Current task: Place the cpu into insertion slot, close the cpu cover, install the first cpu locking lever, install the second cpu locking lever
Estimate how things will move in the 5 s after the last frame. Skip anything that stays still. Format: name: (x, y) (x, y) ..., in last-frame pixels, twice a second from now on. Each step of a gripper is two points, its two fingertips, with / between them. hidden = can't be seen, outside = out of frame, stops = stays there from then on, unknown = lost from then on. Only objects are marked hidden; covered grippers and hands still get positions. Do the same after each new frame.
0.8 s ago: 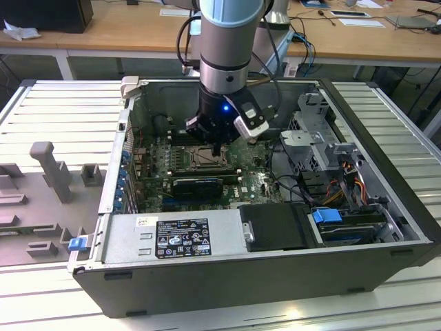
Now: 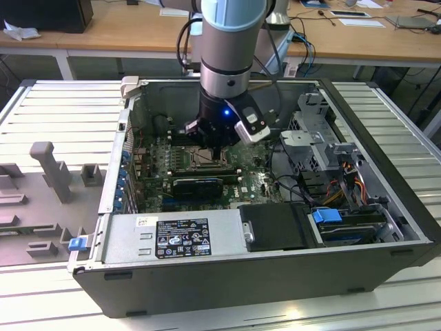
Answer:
metal cpu locking lever: (205, 158) (205, 159) (205, 160) (206, 161) (206, 162) (206, 163) (207, 164) stops
gripper: (216, 158)/(215, 159) (212, 161)/(211, 161) (203, 163)/(203, 163) (203, 165)/(203, 165) (203, 165)/(203, 165) (202, 166)/(202, 166) (198, 166)/(198, 166) (197, 169)/(196, 169) (193, 171)/(192, 171) stops

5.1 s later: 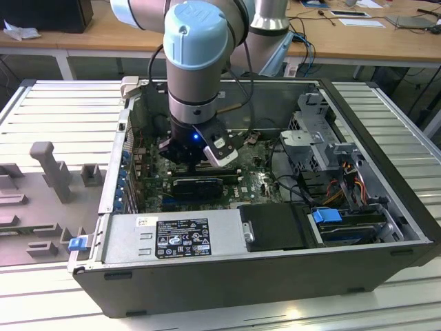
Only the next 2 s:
gripper: (191, 171)/(191, 171) (190, 170)/(190, 170) (189, 169)/(189, 169) (189, 165)/(189, 165) (189, 161)/(189, 161)

